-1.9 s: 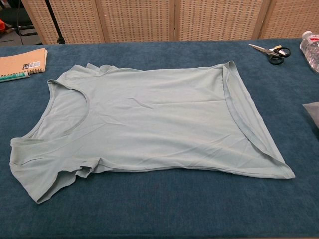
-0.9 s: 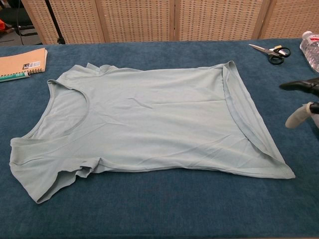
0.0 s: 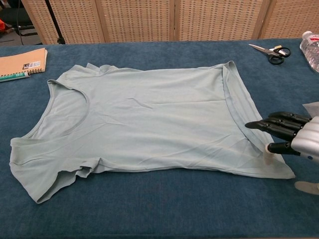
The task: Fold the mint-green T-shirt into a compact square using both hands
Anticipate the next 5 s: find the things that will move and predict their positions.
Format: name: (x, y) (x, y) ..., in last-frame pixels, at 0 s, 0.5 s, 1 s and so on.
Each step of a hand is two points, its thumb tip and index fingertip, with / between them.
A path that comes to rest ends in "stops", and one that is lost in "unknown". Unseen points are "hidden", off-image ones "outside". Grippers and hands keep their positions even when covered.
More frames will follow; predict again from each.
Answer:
left robot hand: outside outside outside outside outside (0, 163)/(2, 141) (7, 172)/(16, 151) (15, 178)/(28, 162) (18, 177)/(29, 167) (16, 175)/(15, 173) (11, 176)/(7, 175)
right robot hand: (296, 185)/(268, 163) (295, 180)/(269, 162) (285, 173)/(275, 167) (281, 170)/(275, 166) (281, 165)/(275, 160) (281, 161)/(275, 156) (281, 159)/(276, 154) (282, 158)/(276, 153) (282, 157)/(277, 152) (282, 157)/(277, 152) (282, 159)/(276, 154)

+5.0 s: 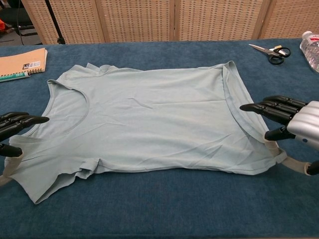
mint-green T-shirt: (144, 124) (140, 126) (142, 139) (142, 162) (142, 172) (140, 155) (142, 138) (141, 129) (142, 124) stops
left robot hand: (11, 176)/(7, 175) (2, 178)/(1, 174) (0, 195)/(0, 189) outside outside (0, 151)/(0, 145) (7, 114)/(4, 109) (32, 88)/(30, 84) (48, 79)/(45, 74) (52, 76)/(49, 72) (52, 79)/(49, 76)
right robot hand: (282, 159)/(276, 154) (283, 170)/(277, 165) (301, 193)/(292, 187) (316, 231)/(313, 230) (318, 238)/(318, 237) (318, 160)/(312, 157) (295, 109)/(288, 105) (265, 92)/(262, 88) (257, 88)/(254, 84) (260, 96)/(245, 64) (295, 91)/(275, 36)

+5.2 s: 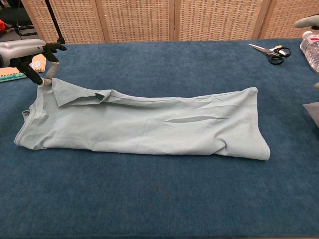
left robot hand: (51, 81)/(49, 78) (51, 89)/(49, 86) (49, 95)/(57, 67) (47, 93)/(58, 54) (41, 93)/(57, 52) (33, 96)/(57, 54) (9, 113)/(39, 80) (15, 121)/(36, 98) (20, 123)/(35, 104) (25, 121)/(39, 105) (28, 117)/(39, 107)

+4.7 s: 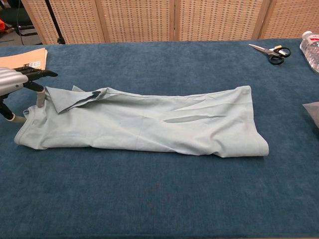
mint-green T-shirt: (142, 123) (142, 123) (141, 123) (122, 121) (75, 118) (51, 117) (55, 114) (68, 114) (77, 116) (79, 118) (82, 119)
left robot hand: (26, 121)/(40, 107) (29, 115)/(38, 108) (25, 113)/(31, 107) (9, 103)/(12, 98) outside outside outside outside (69, 86)/(76, 81) (97, 96)/(104, 91) (116, 101)/(122, 96)

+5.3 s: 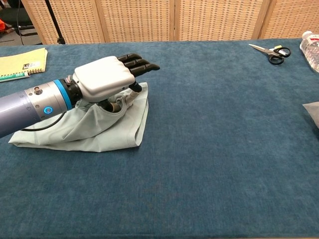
left robot hand: (122, 106)/(127, 101) (124, 108)/(145, 87) (120, 104)/(152, 65) (98, 103)/(132, 59) (65, 107)/(101, 62) (74, 121)/(109, 78) (89, 115)/(121, 72) (99, 106)/(132, 65) (109, 92)/(146, 57) (115, 87)/(153, 53) (113, 91)/(151, 53)

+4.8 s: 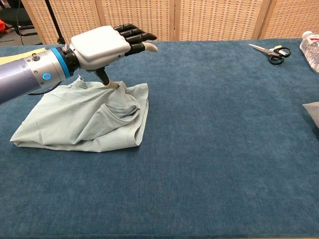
left robot hand: (118, 87)/(157, 50) (106, 98)/(143, 58) (101, 106)/(141, 67) (105, 117)/(149, 77) (112, 127)/(159, 87) (119, 132)/(167, 95) (117, 127)/(162, 87) (113, 123)/(155, 78) (105, 117)/(145, 70) (74, 99)/(106, 47) (17, 82)/(33, 17)

